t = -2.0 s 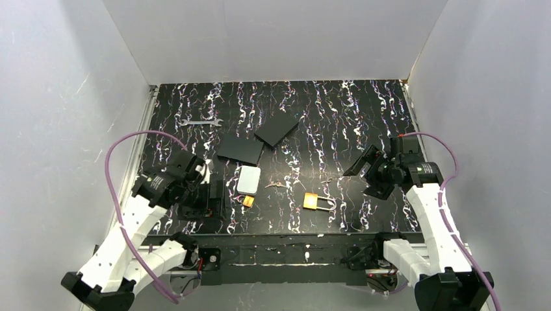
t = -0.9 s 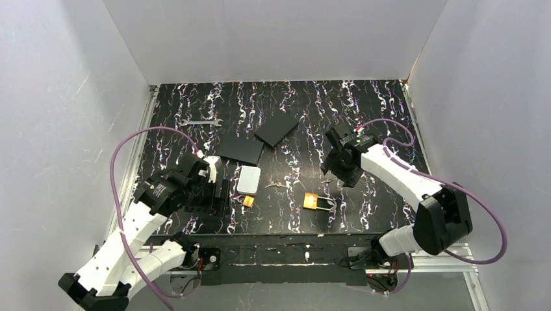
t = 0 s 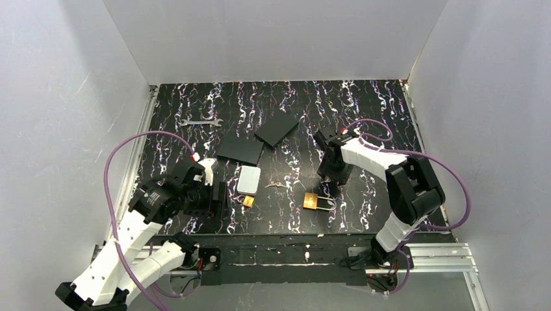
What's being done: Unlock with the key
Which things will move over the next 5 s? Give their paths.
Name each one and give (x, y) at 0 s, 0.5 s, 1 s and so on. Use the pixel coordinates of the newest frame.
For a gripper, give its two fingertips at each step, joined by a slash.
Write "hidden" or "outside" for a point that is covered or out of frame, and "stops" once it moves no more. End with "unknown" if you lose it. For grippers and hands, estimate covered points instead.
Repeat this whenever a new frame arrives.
small silver key: (329, 180) (329, 180) (329, 180) (329, 180) (328, 180) (319, 164) (292, 134) (265, 139) (260, 132) (258, 128) (257, 127)
robot's left gripper: (210, 209)/(229, 213) (210, 209)/(229, 213) (209, 209)/(228, 213) (209, 210)/(228, 213) (209, 210)/(228, 213) (230, 192)/(245, 190) (248, 144)/(255, 142) (245, 129)/(255, 134) (242, 135)/(255, 145) (249, 131)/(259, 139) (253, 130)/(261, 136)
robot's right gripper: (326, 177)/(339, 184) (326, 177)/(337, 181) (327, 177)/(334, 180) (331, 177)/(331, 177) (330, 176)/(330, 176) (315, 153)/(315, 153) (290, 124)/(290, 124) (265, 139)/(265, 139) (265, 126)/(265, 126) stops

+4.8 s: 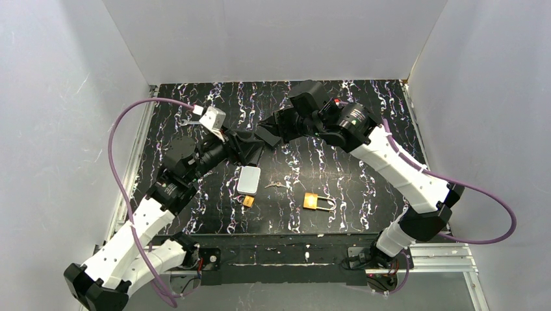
small silver key: (257, 127) (256, 128) (255, 131) (259, 145) (257, 170) (249, 191) (246, 198) (247, 198) (252, 199) (262, 193) (287, 179)
robot's left gripper: (251, 132)/(261, 139) (255, 130)/(260, 134) (256, 135)/(256, 135) (248, 176)/(248, 176) (245, 214)/(245, 214) (247, 215)/(247, 215) (249, 208)/(249, 208) (249, 208)/(249, 208) (228, 198)/(247, 200) (202, 196)/(227, 190) (207, 220)/(231, 207)
robot's right gripper: (263, 123)/(263, 123) (262, 127)/(262, 127) (261, 127)/(262, 128) (279, 121)/(293, 134) (255, 174)/(268, 175) (246, 193)/(247, 192) (246, 196)/(246, 196) (247, 196)/(247, 196) (255, 196)/(255, 196) (262, 182)/(263, 182) (301, 173)/(302, 173)

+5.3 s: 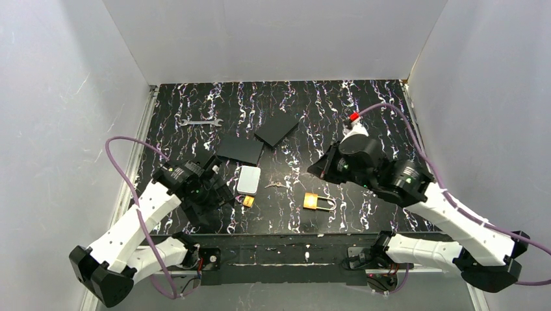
small silver key: (306, 173) (305, 179) (307, 175) (316, 170) (327, 163) (329, 165) (329, 166) (330, 166) (332, 168) (334, 171) (336, 176)
robot's left gripper: (209, 221)/(232, 207) (222, 214)/(240, 198) (224, 211)/(238, 196) (226, 214)/(238, 201) (238, 203)/(249, 194) (238, 206)/(250, 195) (235, 210)/(250, 198) (236, 207)/(250, 196) (237, 211)/(250, 201) (240, 208)/(250, 200) (240, 208)/(250, 199)
robot's right gripper: (309, 168)/(310, 169) (312, 174)/(313, 174) (312, 168)/(313, 168) (318, 165)/(319, 166) (332, 159)/(333, 160) (333, 161)/(333, 161) (333, 162)/(334, 162) (335, 162)/(335, 163) (336, 165)/(336, 165) (339, 168)/(339, 168) (341, 173)/(342, 173)

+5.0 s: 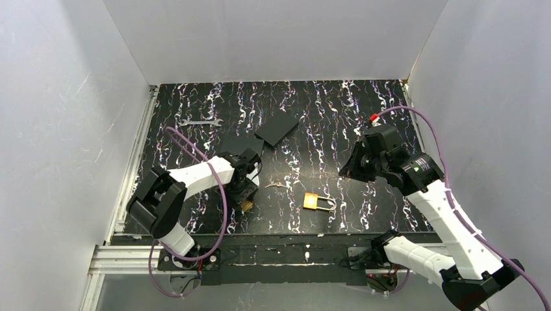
small silver key: (337, 176) (338, 179) (339, 180) (340, 176) (341, 169) (342, 144) (338, 121) (328, 121) (308, 133) stops
small brass padlock: (245, 204) (245, 204) (246, 204) (246, 203) (245, 201) (252, 184) (267, 159) (285, 139) (290, 134) stops
robot's left gripper: (240, 208)/(250, 199) (240, 208)/(248, 201) (242, 206)/(250, 201) (243, 205)/(249, 201) (241, 202)/(248, 197) (250, 187)/(255, 180) (275, 156)/(277, 147) (287, 143)/(288, 134) (292, 137)/(293, 128) stops
robot's right gripper: (341, 172)/(342, 172) (343, 176)/(343, 176) (344, 178)/(344, 178) (346, 179)/(347, 179) (346, 164)/(347, 165) (345, 134)/(346, 134) (340, 115)/(340, 115) (331, 122)/(331, 122) (307, 133)/(308, 134) stops

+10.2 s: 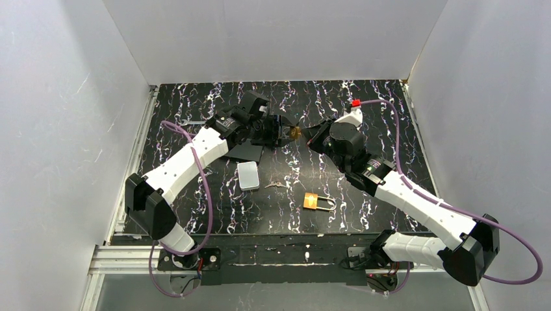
robot's right gripper: (303, 130)/(303, 130) (304, 124)/(304, 124) (304, 122)/(304, 123) (299, 128)/(308, 132) (303, 124)/(314, 127) (296, 134)/(307, 136) (295, 140)/(305, 141) (297, 139)/(300, 140) (298, 140)/(302, 140) (295, 134)/(298, 134) (295, 132)/(297, 133)

